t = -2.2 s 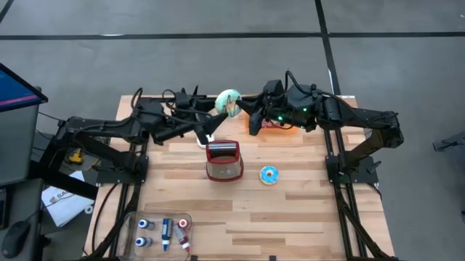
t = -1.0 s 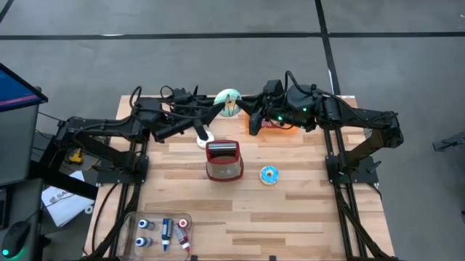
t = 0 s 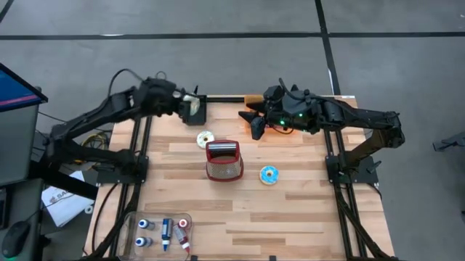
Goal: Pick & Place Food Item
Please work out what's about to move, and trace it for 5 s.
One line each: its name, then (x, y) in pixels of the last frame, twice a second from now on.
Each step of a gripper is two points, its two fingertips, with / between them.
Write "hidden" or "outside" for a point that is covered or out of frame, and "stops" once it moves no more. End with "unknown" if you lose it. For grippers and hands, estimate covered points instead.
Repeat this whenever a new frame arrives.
robot's left gripper: (187, 100)/(190, 101) (189, 105)/(191, 106) (191, 97)/(192, 101) (193, 99)/(194, 103) (197, 102)/(199, 106) (197, 101)/(199, 104) (196, 99)/(198, 105) (195, 95)/(197, 101) (187, 87)/(190, 93) (188, 77)/(191, 83) (186, 117)/(191, 120)
robot's right gripper: (239, 113)/(246, 106) (241, 119)/(248, 112) (243, 118)/(251, 112) stops

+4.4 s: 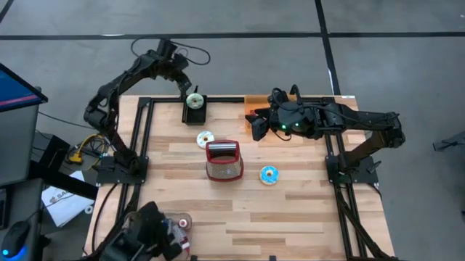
white donut: (206, 139) (206, 139) (206, 139) (206, 139) (206, 139) (206, 139) (207, 140) (208, 139) (205, 132) (194, 121) (192, 108)
robot's left gripper: (185, 76)/(189, 81) (187, 110)/(191, 115) (187, 133)/(192, 130) (189, 139)/(197, 136) (195, 142)/(203, 139) (198, 143)/(205, 139) (199, 142)/(204, 139) (204, 144)/(208, 143) (199, 134)/(202, 133) (190, 119)/(193, 120) (183, 96)/(186, 100)

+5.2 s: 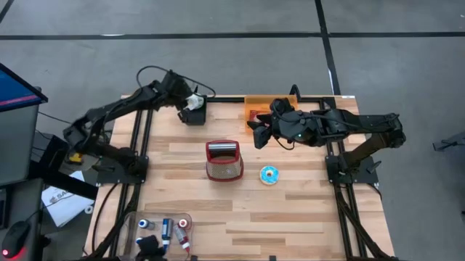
robot's left gripper: (185, 96)/(187, 100) (190, 100)/(192, 104) (193, 101)/(194, 105) (191, 102)/(193, 106) (191, 99)/(194, 105) (192, 98)/(194, 104) (190, 96)/(194, 104) (185, 91)/(190, 98) (181, 99)/(185, 105) (187, 109)/(189, 115) (188, 109)/(190, 116)
robot's right gripper: (248, 122)/(257, 116) (250, 121)/(259, 116) (252, 120)/(261, 115) (252, 120)/(261, 115) (252, 120)/(261, 115) (252, 120)/(261, 115) (252, 120)/(261, 115) (259, 123)/(269, 119) (270, 169)/(279, 166) (275, 174)/(286, 173) (272, 174)/(282, 173)

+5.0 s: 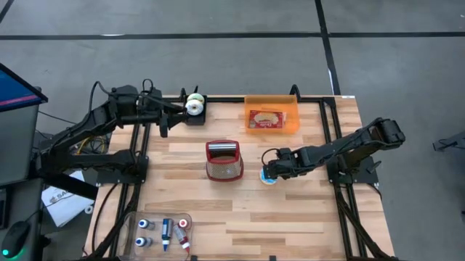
blue donut: (269, 175) (269, 175) (269, 175) (269, 175) (267, 171) (260, 136) (249, 98) (241, 83) (239, 82) stops
robot's left gripper: (188, 109)/(190, 116) (188, 109)/(190, 115) (188, 109)/(190, 115) (187, 108)/(189, 114) (187, 108)/(188, 114) (189, 101)/(190, 108) (208, 84)/(210, 94) (227, 80)/(232, 92) (230, 77)/(235, 87) (232, 78)/(235, 84) (233, 78)/(234, 82)
robot's right gripper: (272, 174)/(282, 173) (271, 171)/(280, 170) (271, 173)/(280, 172) (269, 174)/(278, 174) (269, 171)/(275, 170) (261, 135)/(266, 135) (251, 91)/(257, 89) (242, 82)/(248, 78) (241, 80)/(246, 76) (239, 80)/(245, 76) (237, 85)/(243, 81)

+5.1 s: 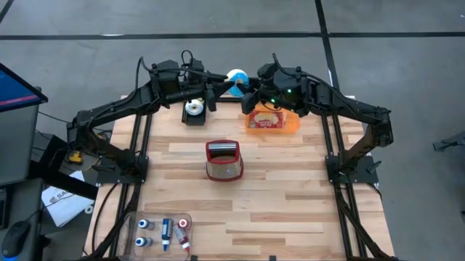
blue donut: (237, 83) (229, 79) (214, 83) (193, 97) (193, 107) (193, 111) (194, 115) stops
robot's left gripper: (233, 78)/(234, 81) (224, 78)/(226, 81) (212, 81)/(215, 84) (191, 94)/(193, 97) (190, 105)/(192, 108) (192, 107)/(193, 110) (191, 109)/(193, 112) (190, 107)/(192, 112) (189, 118)/(190, 121) (191, 129)/(191, 131) (183, 143)/(183, 146)
robot's right gripper: (237, 86)/(242, 81) (240, 85)/(246, 80) (242, 91)/(248, 86) (254, 101)/(260, 96) (256, 107)/(262, 103) (260, 113)/(266, 109) (261, 114)/(267, 110) (261, 114)/(267, 111) (262, 114)/(269, 111) (272, 121)/(279, 118) (268, 126)/(274, 123)

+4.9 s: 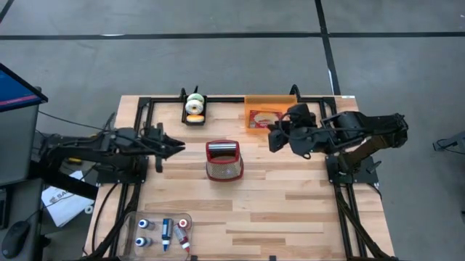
robot's left gripper: (187, 144)/(187, 147) (177, 147)/(177, 150) (183, 153)/(183, 157) stops
robot's right gripper: (269, 125)/(275, 122) (266, 127)/(272, 124) (266, 135)/(272, 132) (270, 154)/(275, 149) (278, 160)/(281, 153) (279, 168)/(279, 162) (289, 167)/(287, 161) (294, 165)/(292, 159) stops

